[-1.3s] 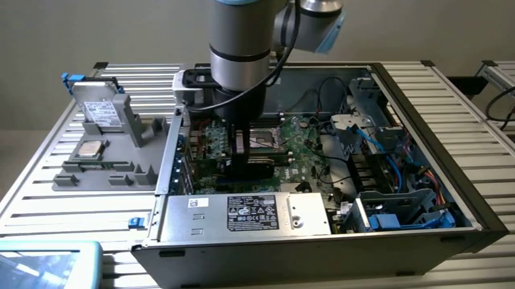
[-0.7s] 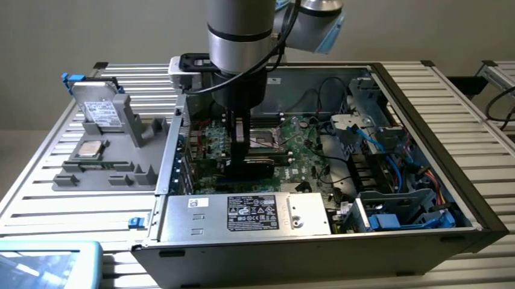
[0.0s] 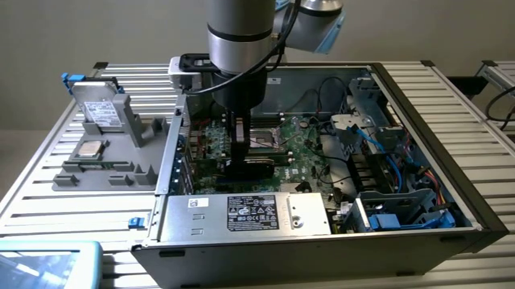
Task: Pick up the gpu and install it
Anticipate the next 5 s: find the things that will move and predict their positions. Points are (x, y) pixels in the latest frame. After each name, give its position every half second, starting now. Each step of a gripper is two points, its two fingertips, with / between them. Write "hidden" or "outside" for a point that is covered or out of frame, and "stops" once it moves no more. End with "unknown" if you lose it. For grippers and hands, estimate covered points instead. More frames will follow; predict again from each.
gripper: (236, 143)/(237, 157) (237, 143)/(237, 157) (237, 147)/(237, 154) (236, 150)/(236, 151) (232, 151)/(232, 152) (230, 152)/(230, 152) (227, 153)/(227, 154) (227, 155)/(227, 156) (227, 157)/(227, 158) (227, 157)/(227, 157) (230, 151)/(230, 152)

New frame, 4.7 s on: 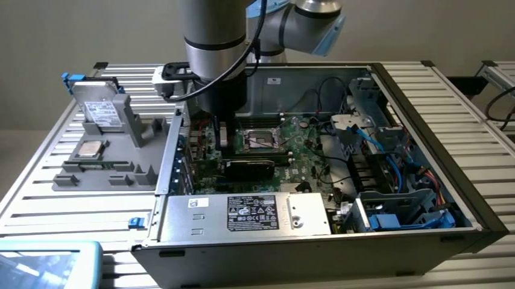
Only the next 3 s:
gripper: (227, 154)/(227, 154) (234, 151)/(234, 152) (239, 154)/(239, 155) (240, 158)/(240, 158) (239, 157)/(239, 158) (238, 149)/(238, 150) (238, 148)/(238, 148)

